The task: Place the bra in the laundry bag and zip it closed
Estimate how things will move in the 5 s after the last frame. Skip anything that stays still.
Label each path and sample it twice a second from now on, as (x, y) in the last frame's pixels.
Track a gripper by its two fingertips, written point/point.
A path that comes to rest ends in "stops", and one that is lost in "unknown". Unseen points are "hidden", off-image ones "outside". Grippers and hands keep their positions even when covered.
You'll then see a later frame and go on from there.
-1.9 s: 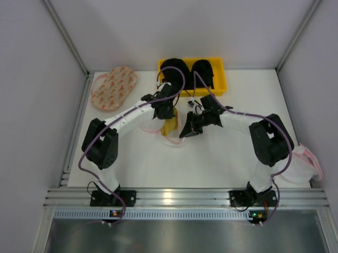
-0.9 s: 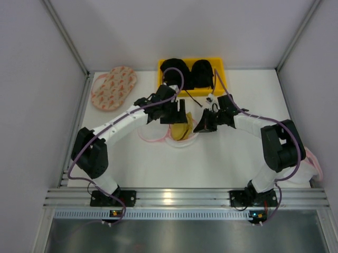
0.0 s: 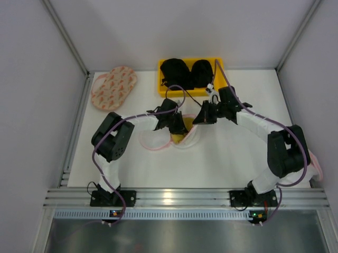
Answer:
white mesh laundry bag with pink trim: (172, 134) (170, 133) (169, 132) (177, 130) (180, 127) (179, 128) (180, 128) (176, 110) (171, 119) (178, 125) (190, 133)
yellow bra: (182, 130) (181, 130) (180, 130) (182, 127) (186, 127) (188, 128) (190, 129) (185, 114) (180, 124) (181, 126) hidden
robot's left gripper: (187, 133)/(187, 133) (181, 125)/(184, 125) (173, 125)/(175, 125) (184, 130)/(186, 129) (149, 107)/(162, 107) (144, 122)/(154, 120) (154, 122)/(155, 122) (146, 94)/(146, 94) (141, 99)/(141, 99) (159, 100)/(159, 100) (193, 119)/(193, 119)
robot's right gripper: (193, 123)/(193, 123) (193, 131)/(193, 131) (192, 131)/(192, 131) (190, 130)/(190, 130) (194, 129)/(194, 129) (201, 135)/(201, 135) (202, 134)/(202, 134) (201, 125)/(201, 125) (193, 128)/(193, 128) (193, 123)/(202, 125) (220, 104)/(231, 106)

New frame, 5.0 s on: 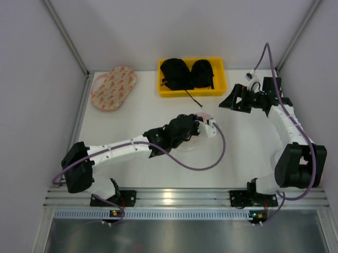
white mesh laundry bag with pink trim: (190, 132) (192, 142) (191, 141) (189, 145) (188, 148) (188, 148) (189, 146) (191, 137) (188, 132) (186, 135) (183, 134)
robot's left gripper: (192, 115)/(192, 115) (182, 133)/(183, 144) (165, 127)/(170, 133) (175, 139)/(178, 140) (171, 127)/(178, 130) (167, 155)/(174, 157) (173, 156)/(173, 156) (178, 133)/(178, 133) (174, 124)/(174, 124) (174, 119)/(174, 119) (172, 107)/(174, 115)
robot's right gripper: (219, 105)/(230, 108) (210, 107)/(218, 106) (198, 132)/(202, 131) (201, 143)/(205, 144) (205, 133)/(210, 133) (201, 127)/(207, 127) (199, 125)/(206, 125) (198, 126)/(203, 124) (194, 122)/(197, 119) (193, 128)/(193, 128) (190, 131)/(190, 131)

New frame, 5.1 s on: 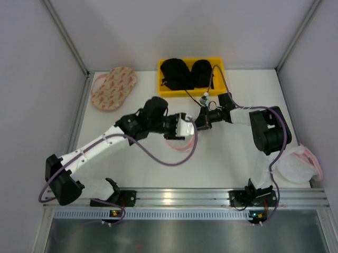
robot's left gripper: (185, 123)/(185, 133) (196, 145)/(192, 154) (191, 146)/(188, 154) (190, 144)/(187, 151) (190, 144)/(187, 149) (187, 142)/(184, 148) (188, 142)/(184, 148) (189, 143)/(185, 149) (189, 145)/(185, 149) (189, 145)/(188, 146) (188, 143)/(186, 145)

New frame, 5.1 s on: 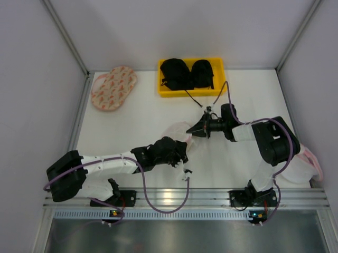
robot's left gripper: (186, 144)/(185, 145) (182, 149)/(182, 149) (184, 154)/(184, 154) (187, 152)/(187, 152) (188, 150)/(188, 150) (188, 149)/(188, 149) (187, 153)/(187, 153) (189, 150)/(189, 150) (189, 152)/(189, 152) (185, 158)/(185, 158) (190, 146)/(190, 146)
robot's right gripper: (186, 133)/(186, 133) (185, 129)/(185, 129) (181, 118)/(186, 123) (189, 128)/(194, 129) (183, 139)/(184, 140) (181, 128)/(181, 128) (177, 120)/(184, 121) (185, 137)/(190, 138) (184, 135)/(184, 135) (181, 127)/(182, 127) (187, 129)/(191, 130)

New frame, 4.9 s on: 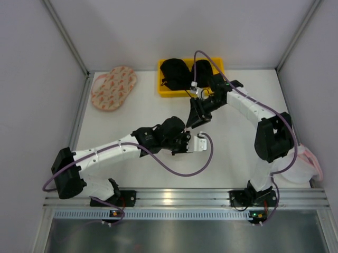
white mesh laundry bag with pink trim: (175, 141) (174, 142) (171, 145) (171, 147) (171, 145) (170, 147) (171, 149) (171, 149) (170, 153) stops
robot's left gripper: (189, 147)/(189, 147) (190, 143)/(190, 143) (186, 150)/(186, 150) (188, 146)/(188, 146) (188, 140)/(188, 140) (190, 142)/(190, 142) (186, 155)/(186, 155) (186, 154)/(186, 154) (187, 153)/(187, 153) (185, 165)/(185, 165) (185, 164)/(185, 164)
robot's right gripper: (187, 127)/(191, 128) (186, 136)/(186, 136) (182, 127)/(182, 127) (183, 123)/(189, 124) (185, 135)/(189, 137) (183, 138)/(183, 138) (181, 132)/(181, 132) (178, 133)/(184, 135) (177, 144)/(177, 144) (179, 134)/(179, 134) (180, 126)/(186, 127)

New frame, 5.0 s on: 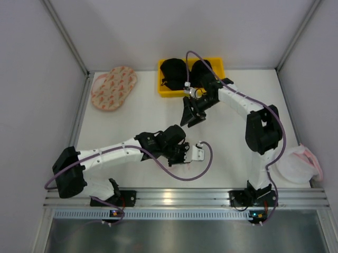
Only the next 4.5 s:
white mesh laundry bag with pink trim: (172, 153) (172, 151) (172, 149) (175, 144) (181, 144) (176, 142) (142, 131) (112, 134) (108, 133) (108, 133)
robot's left gripper: (185, 163)/(185, 163) (185, 154)/(185, 154) (183, 152)/(183, 152) (178, 134)/(180, 142) (163, 134)/(169, 137) (171, 139)/(171, 139) (130, 129)/(130, 129) (98, 134)/(98, 133) (77, 117)/(92, 112) (125, 95)/(141, 100)
robot's right gripper: (181, 126)/(188, 127) (179, 143)/(182, 144) (179, 138)/(179, 138) (184, 135)/(184, 135) (196, 141)/(196, 141) (197, 141)/(199, 141) (194, 126)/(201, 125) (197, 125)/(205, 125) (204, 120)/(212, 119) (214, 116)/(223, 113)

